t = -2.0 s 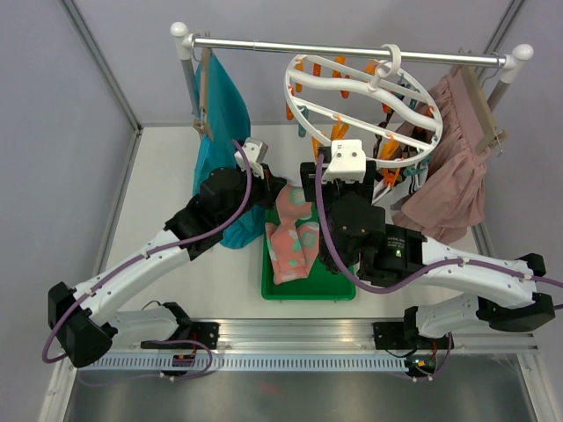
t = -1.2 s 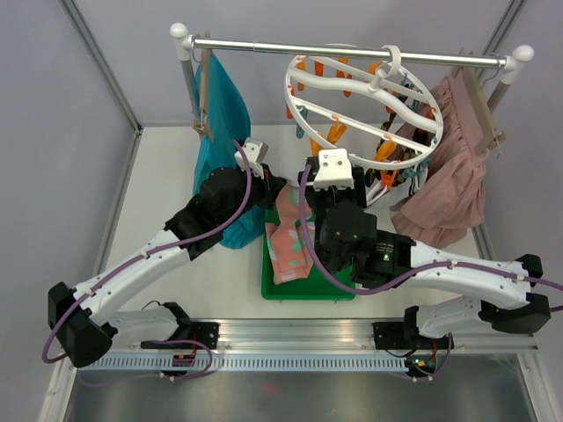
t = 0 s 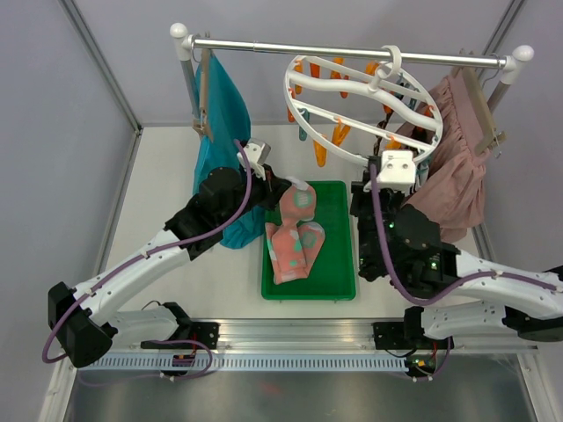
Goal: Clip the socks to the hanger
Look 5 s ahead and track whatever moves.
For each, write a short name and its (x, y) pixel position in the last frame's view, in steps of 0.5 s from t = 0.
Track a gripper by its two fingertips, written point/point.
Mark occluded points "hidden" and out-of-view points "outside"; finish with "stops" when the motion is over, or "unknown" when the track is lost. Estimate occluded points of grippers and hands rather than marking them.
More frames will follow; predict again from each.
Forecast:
pink sock with green dots: (291, 220) (296, 220) (300, 220) (301, 220) (302, 220) (305, 220) stops
robot's left gripper: (290, 182)/(290, 182) (303, 178)/(303, 178) (308, 174)/(308, 174) (309, 177)/(309, 177) stops
robot's right gripper: (370, 168)/(370, 168) (389, 172)/(390, 172) (324, 171)/(348, 171) (324, 158)/(352, 159) (335, 163)/(361, 164) (342, 167)/(368, 168) (340, 168)/(365, 168) (343, 168)/(368, 169) (336, 166)/(361, 167) (339, 162)/(364, 164) (350, 163)/(361, 164)

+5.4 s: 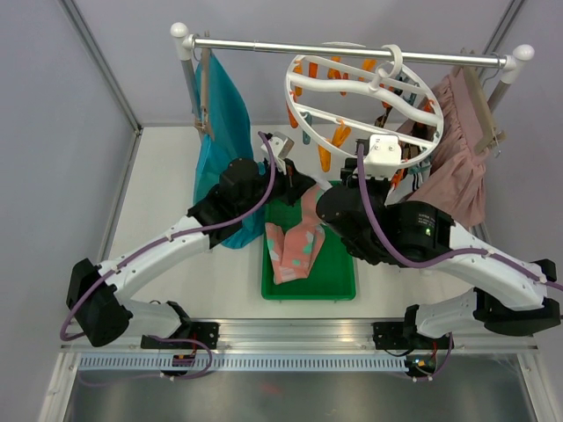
pink sock with green dots: (308, 222) (314, 229) (318, 228) (319, 222) (323, 218) (311, 210) (303, 195) (301, 195) (301, 200) stops
white round clip hanger: (363, 109) (363, 106) (365, 108) (375, 119) (378, 113) (386, 110) (399, 108) (402, 101) (401, 94) stops
robot's left gripper: (315, 180)/(315, 180) (328, 192)/(328, 192) (331, 190)/(331, 190) (327, 177)/(327, 177) (338, 175)/(338, 175) (311, 142)/(311, 142) (315, 147)/(315, 147) (312, 161)/(312, 161) (313, 170)/(313, 170) stops
robot's right gripper: (355, 168)/(366, 169) (349, 171)/(359, 172) (349, 177)/(359, 177) (399, 181)/(408, 183) (395, 182)/(404, 184) (387, 182)/(397, 183) (391, 181)/(400, 183) (387, 183)/(396, 184) (382, 181)/(408, 183) (355, 185)/(384, 184) (354, 182)/(383, 182)

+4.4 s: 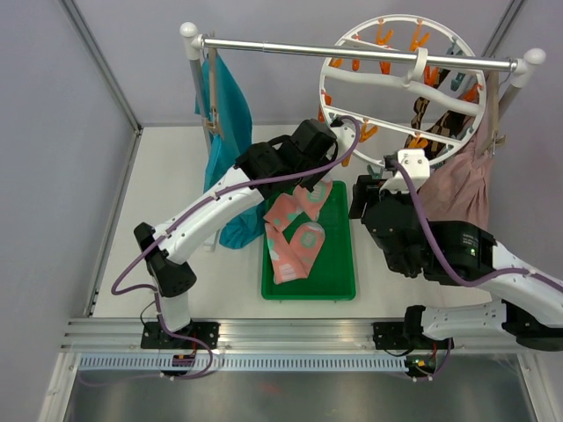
robot's right gripper: (356, 185)/(385, 185) (354, 182)/(383, 182) (349, 182)/(379, 183) (348, 177)/(377, 180) (357, 174)/(386, 178) (359, 169)/(387, 175) (363, 166)/(382, 170) (361, 165)/(385, 170) (357, 162)/(384, 168) (365, 162)/(378, 165) (384, 170)/(387, 171)

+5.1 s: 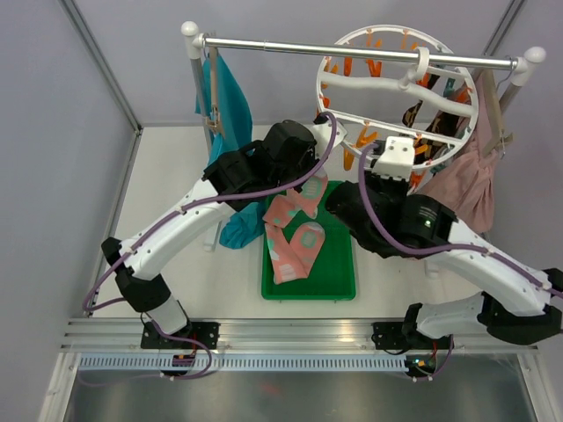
pink sock with green dots: (299, 198) (300, 197) (301, 197) (301, 197) (301, 197) (301, 197) (301, 199) (302, 220) (314, 227) (318, 228) (320, 226)
white round clip hanger: (398, 98) (396, 103) (395, 104) (395, 104) (395, 104) (395, 104) (396, 102) (385, 102) (386, 105) (381, 104) (378, 102)
robot's left gripper: (306, 167)/(306, 167) (307, 165)/(307, 165) (310, 165)/(310, 165) (311, 165)/(311, 165) (311, 165)/(311, 165) (311, 165)/(311, 165) (311, 167)/(311, 167) (304, 197)/(304, 197) (328, 195)/(328, 195) (334, 193)/(334, 193) (335, 191)/(335, 191)
robot's right gripper: (389, 172)/(392, 173) (420, 177)/(423, 178) (395, 180)/(414, 181) (378, 178)/(405, 179) (377, 172)/(404, 173) (387, 171)/(404, 172) (390, 171)/(400, 172) (371, 172)/(380, 172) (338, 171)/(346, 170) (334, 171)/(343, 170) (332, 171)/(340, 170)

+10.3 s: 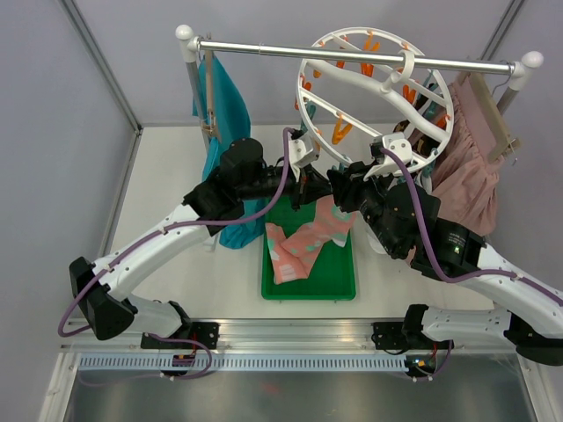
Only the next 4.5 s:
pink sock with green dots: (323, 226) (322, 225) (322, 227) (332, 230) (338, 229) stops
pink sock with green dots: (293, 255) (293, 255) (293, 255) (293, 255) (293, 255) (293, 255) (293, 255) (293, 255) (293, 246) (292, 237)
robot's left gripper: (337, 188)/(337, 188) (335, 187)/(335, 187) (335, 189)/(335, 189) (334, 189)/(335, 193) (295, 175)/(306, 181) (262, 226)/(272, 228) (262, 231)/(271, 232) (266, 226)/(273, 227) (272, 227)/(272, 227) (281, 211)/(281, 211)
robot's right gripper: (330, 170)/(339, 169) (330, 170)/(339, 169) (329, 170)/(340, 168) (320, 176)/(349, 170) (343, 189)/(371, 181) (338, 220)/(357, 203) (328, 226)/(345, 208) (328, 227)/(345, 209) (319, 222)/(335, 204) (300, 192)/(319, 187)

